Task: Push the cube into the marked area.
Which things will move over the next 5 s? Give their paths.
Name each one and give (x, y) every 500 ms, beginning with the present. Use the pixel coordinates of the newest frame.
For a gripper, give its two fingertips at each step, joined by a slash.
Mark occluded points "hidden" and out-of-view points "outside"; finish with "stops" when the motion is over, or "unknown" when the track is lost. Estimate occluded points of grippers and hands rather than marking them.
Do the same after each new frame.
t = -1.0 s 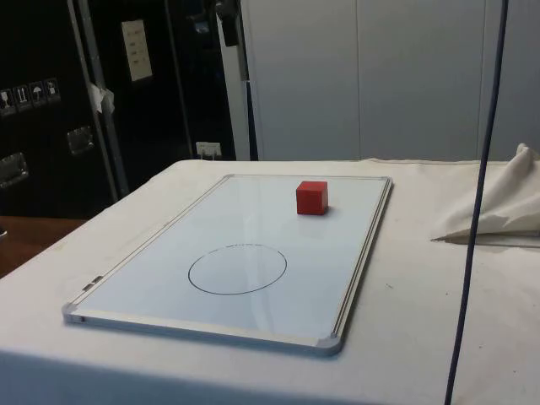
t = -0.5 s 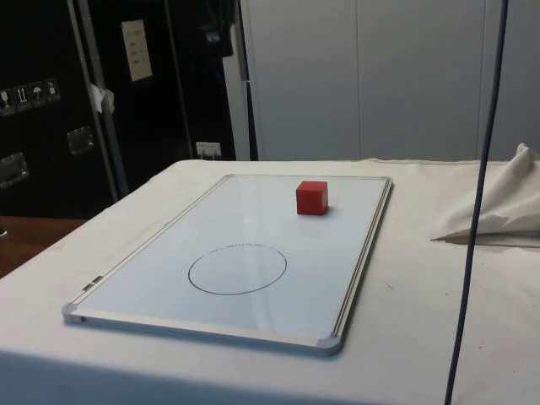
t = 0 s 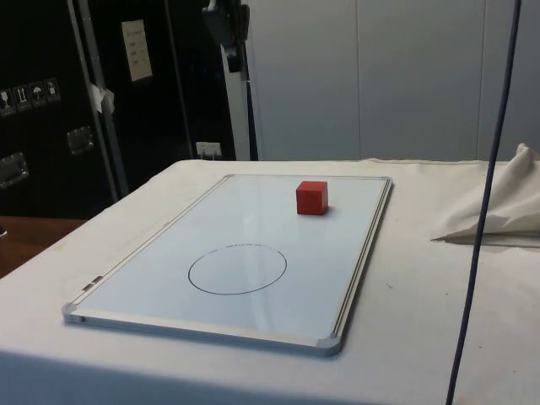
red cube: (312, 197) (312, 197) (312, 197) (312, 197) (312, 197) (312, 197) (312, 197) (312, 198) (307, 201) (288, 209) (269, 217)
black robot gripper: (235, 72)/(237, 70) (257, 89)/(260, 88) (283, 113)/(285, 111) (307, 135)/(309, 133) (323, 158)/(324, 156) (326, 178)/(328, 176) (325, 189)/(327, 188) (320, 191)/(323, 189) (314, 193)/(317, 191) (296, 200)/(299, 199) (278, 207)/(280, 206)

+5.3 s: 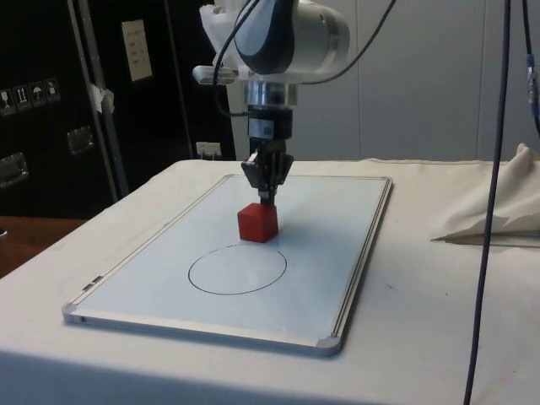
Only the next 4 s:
red cube: (258, 222) (240, 233) (222, 245) (203, 256) (203, 257) (202, 258) (202, 258) (209, 258) (211, 258)
black robot gripper: (267, 212)/(269, 210) (249, 223)/(251, 221) (231, 234)/(233, 231) (213, 245)/(215, 242) (198, 240)/(201, 237) (184, 235)/(186, 232) (170, 245)/(173, 242) (179, 264)/(181, 262) (165, 249)/(167, 247)

